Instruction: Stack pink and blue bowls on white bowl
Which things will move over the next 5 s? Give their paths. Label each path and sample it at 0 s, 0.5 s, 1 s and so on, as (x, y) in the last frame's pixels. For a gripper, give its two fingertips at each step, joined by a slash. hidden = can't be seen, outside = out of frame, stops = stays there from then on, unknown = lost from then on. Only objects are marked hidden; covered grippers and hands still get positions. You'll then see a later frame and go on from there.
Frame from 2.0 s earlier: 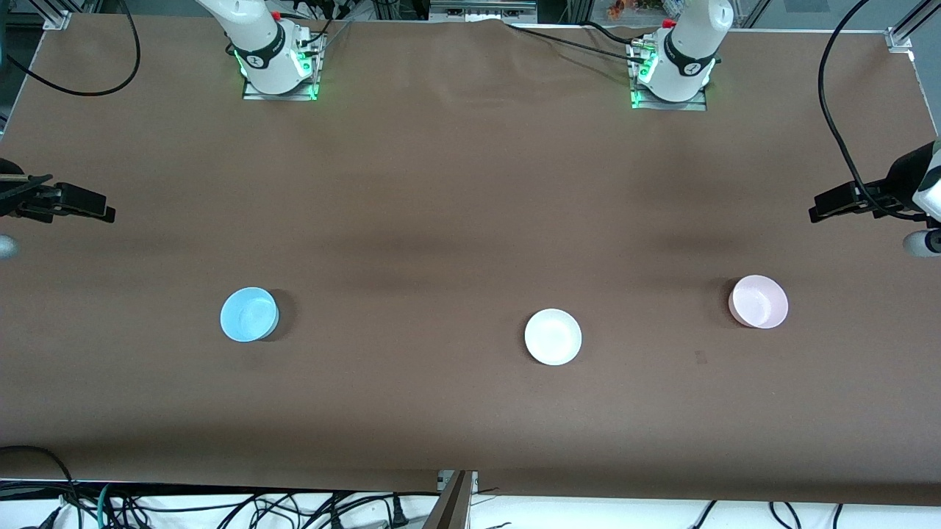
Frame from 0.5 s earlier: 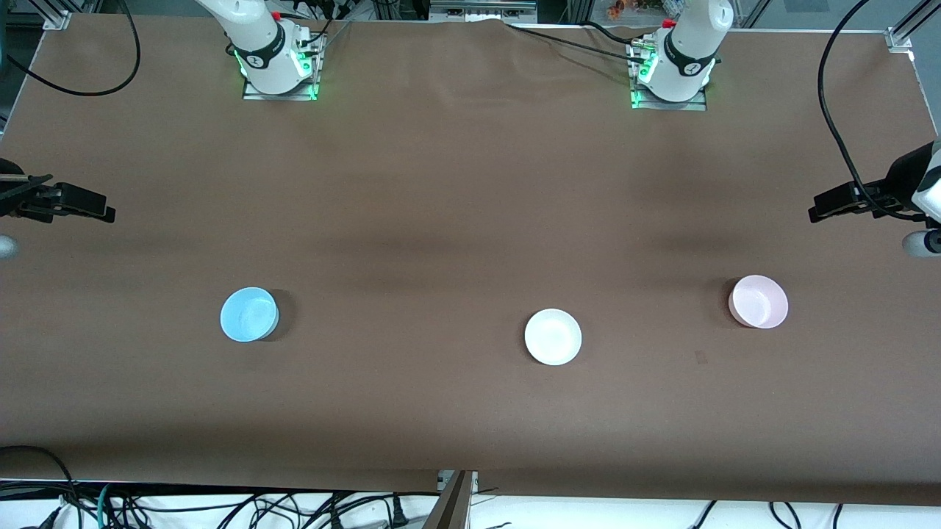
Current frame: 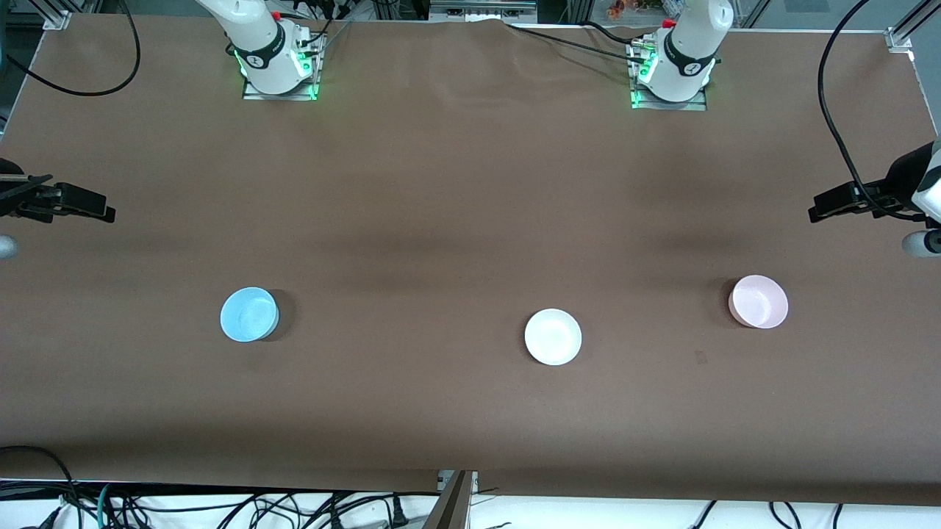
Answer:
robot's left gripper: (812, 216)/(869, 211) (812, 216)/(869, 211) (815, 216)/(873, 210) (838, 215)/(892, 206) (845, 225)/(896, 221) (834, 261)/(880, 257) (809, 286)/(848, 284) (793, 294)/(827, 297) (781, 300)/(810, 304) (776, 302)/(802, 305) (773, 305)/(796, 308)
robot's right gripper: (55, 217)/(111, 217) (55, 217)/(111, 217) (57, 212)/(113, 212) (57, 209)/(113, 209) (57, 209)/(113, 209) (110, 246)/(163, 242) (185, 312)/(229, 309) (206, 311)/(246, 309) stops

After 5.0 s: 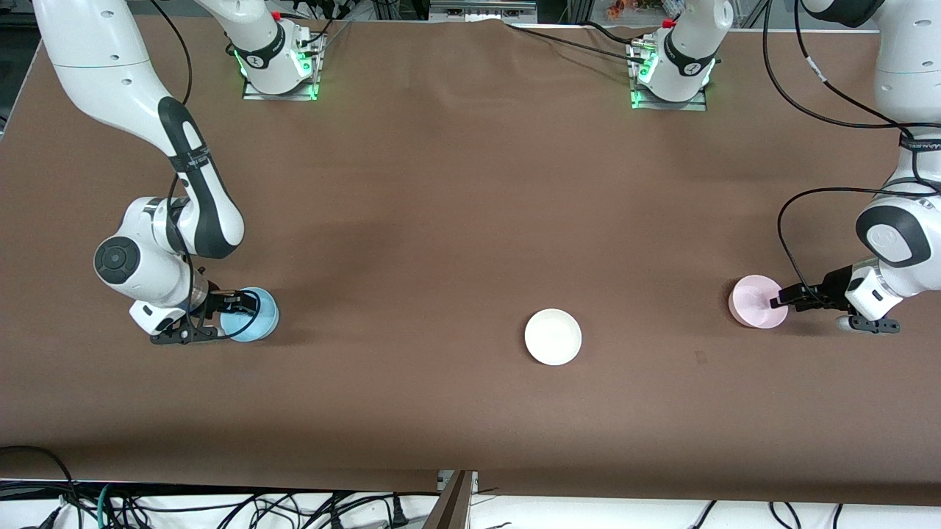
blue bowl: (250, 314) (253, 314) (257, 313) (305, 316) (396, 325) (400, 335) (408, 334) (414, 335) (416, 338) (418, 340) (424, 346)
pink bowl: (759, 301) (759, 301) (760, 304) (753, 310) (710, 319) (658, 322) (602, 321) (563, 322) (554, 327) stops
robot's left gripper: (773, 305)/(796, 307) (773, 306)/(791, 308) (780, 307)/(781, 307) (774, 313)/(775, 313) (731, 321)/(732, 321) (680, 321)/(681, 321) (624, 320)/(625, 320) (576, 320)/(578, 320) (576, 325)/(577, 325) stops
robot's right gripper: (211, 315)/(249, 313) (227, 315)/(239, 315) (233, 318)/(235, 317) (278, 316)/(280, 316) (368, 319)/(370, 319) (375, 328)/(377, 328) (380, 329)/(382, 329) (390, 329)/(392, 330) (392, 332)/(394, 332) (394, 334)/(395, 334) (399, 341)/(401, 342)

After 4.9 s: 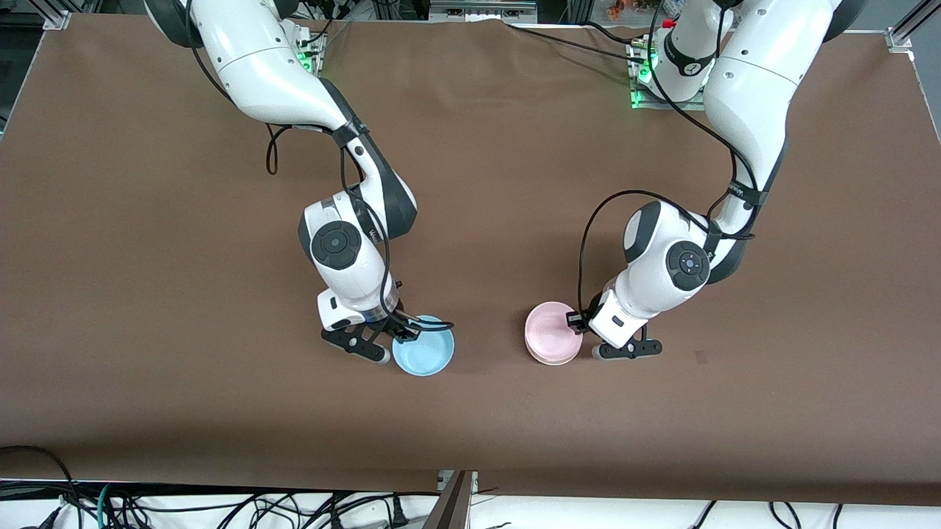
blue bowl: (422, 345) (430, 346) (462, 340) (511, 328) (544, 322) (549, 323) stops
robot's left gripper: (576, 329)/(577, 329) (576, 330)/(578, 330) (573, 336)/(592, 334) (604, 344)/(641, 338) (675, 334)/(715, 327) (744, 309)/(787, 298) (784, 275)/(835, 265) (801, 242)/(856, 232) stops
robot's right gripper: (399, 340)/(400, 340) (401, 343)/(402, 343) (438, 338)/(439, 338) (498, 325)/(499, 325) (525, 322)/(526, 322) (526, 326)/(528, 326) stops

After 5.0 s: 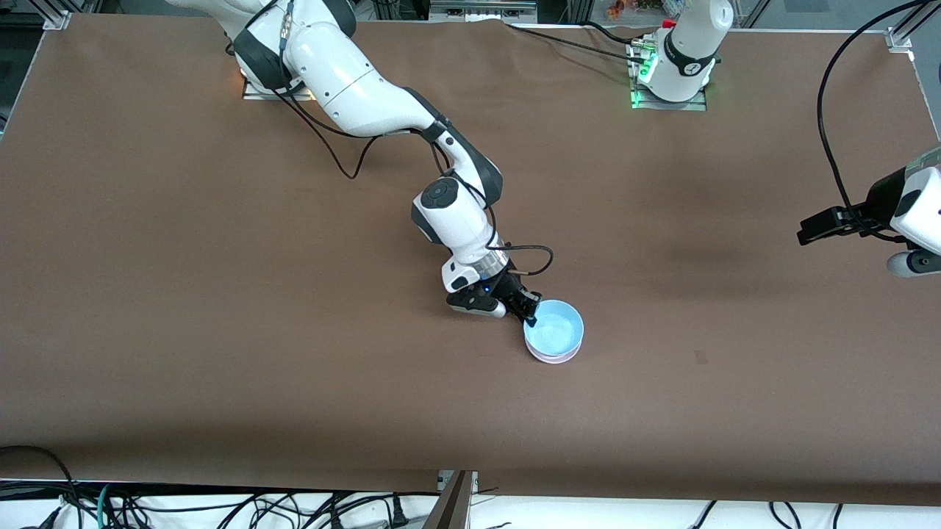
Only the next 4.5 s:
robot's right gripper: (528, 324)/(533, 325) (526, 324)/(534, 326) (529, 328)/(536, 329) (525, 335)/(531, 336) (494, 329)/(501, 332) (363, 267)/(377, 271) (229, 216)/(243, 216) (144, 196)/(158, 194) (129, 170)/(145, 169) (126, 182)/(141, 181)

